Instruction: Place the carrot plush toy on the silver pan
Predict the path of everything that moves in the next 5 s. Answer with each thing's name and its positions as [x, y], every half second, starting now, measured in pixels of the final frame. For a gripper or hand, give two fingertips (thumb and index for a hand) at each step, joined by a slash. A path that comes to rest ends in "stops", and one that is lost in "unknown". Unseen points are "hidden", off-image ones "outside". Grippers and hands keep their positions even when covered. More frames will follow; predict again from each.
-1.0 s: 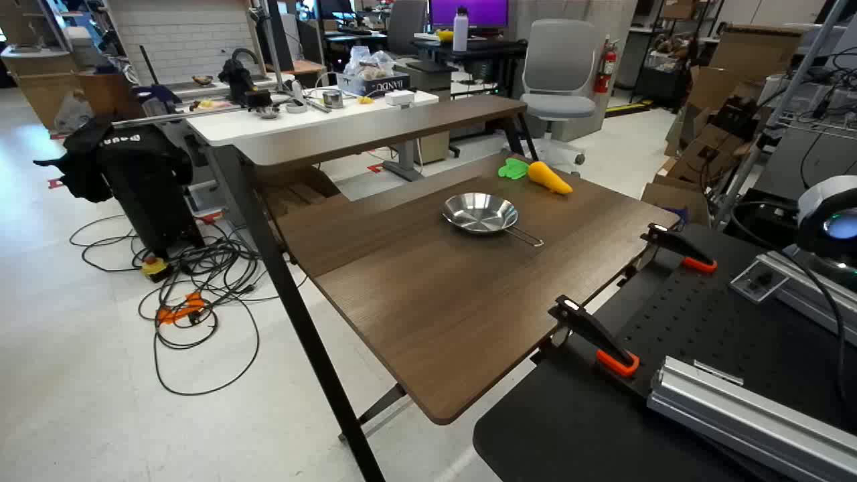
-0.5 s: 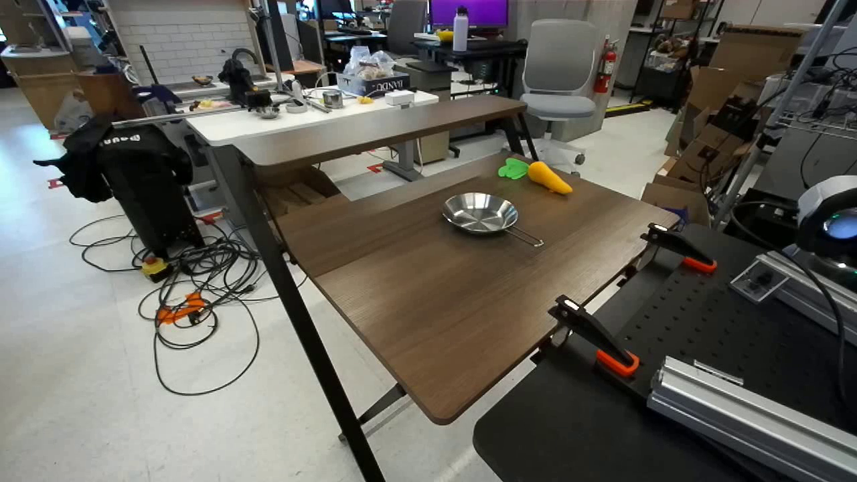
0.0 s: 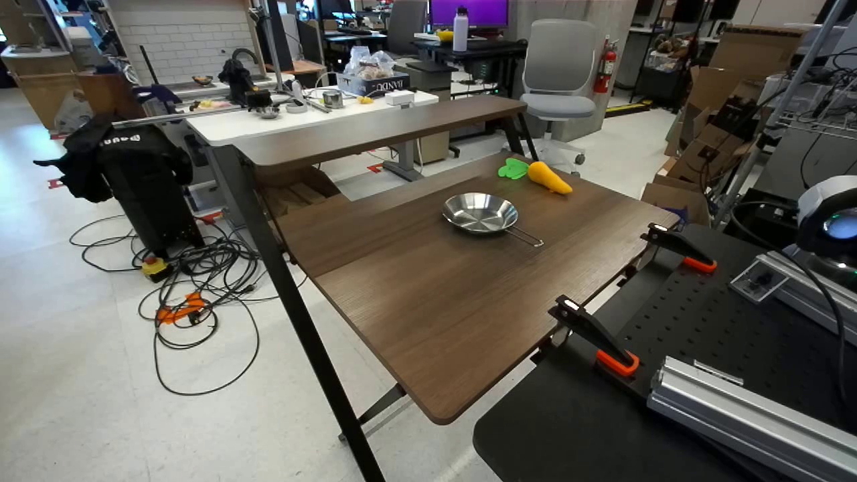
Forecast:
orange carrot plush toy with green leaves: [538, 175] [538, 175] [538, 175] [538, 175] [538, 175] [538, 175] [538, 175] [538, 175] [536, 172] [529, 156] [508, 146]
human hand: outside [826, 27]/[809, 51] [781, 40]/[769, 61] [742, 54]/[732, 73] [714, 72]/[705, 90] [696, 87]/[688, 105] [692, 100]/[683, 115] [695, 100]/[687, 115] [723, 73]/[713, 89] [760, 41]/[746, 59] [765, 36]/[751, 54]
gripper: [720, 17]/[685, 21] [699, 78]/[662, 88] [661, 116]/[625, 128] [624, 122]/[591, 135] [598, 130]/[567, 143] [578, 147]/[549, 160] [564, 161]/[537, 176] [555, 175]/[538, 184] [546, 177]/[541, 180] [538, 159]/[534, 161] [519, 141]/[516, 143]

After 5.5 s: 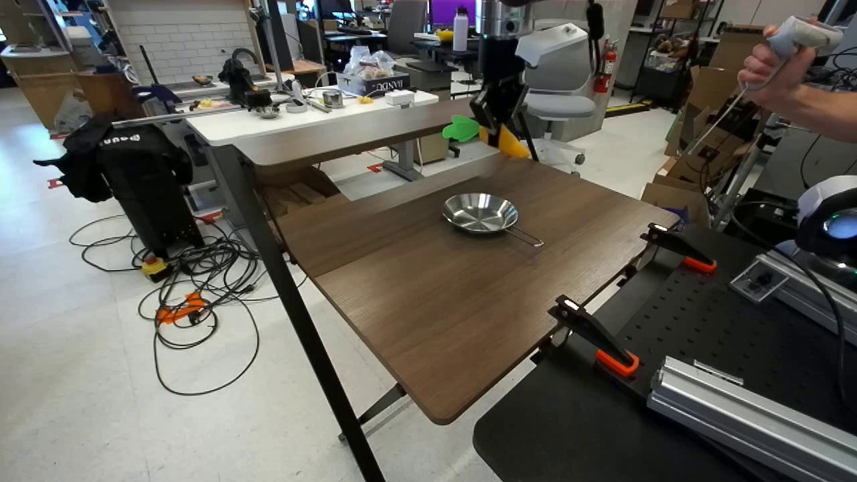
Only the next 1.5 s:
orange carrot plush toy with green leaves: [489, 137] [475, 153] [471, 175] [474, 199]
human hand: [770, 31]/[755, 50] [775, 32]/[760, 54] [789, 24]/[774, 50] [802, 16]/[786, 43]
gripper: [499, 142]/[495, 144] [482, 158]/[479, 161] [483, 167]/[473, 174] [496, 158]/[471, 175]

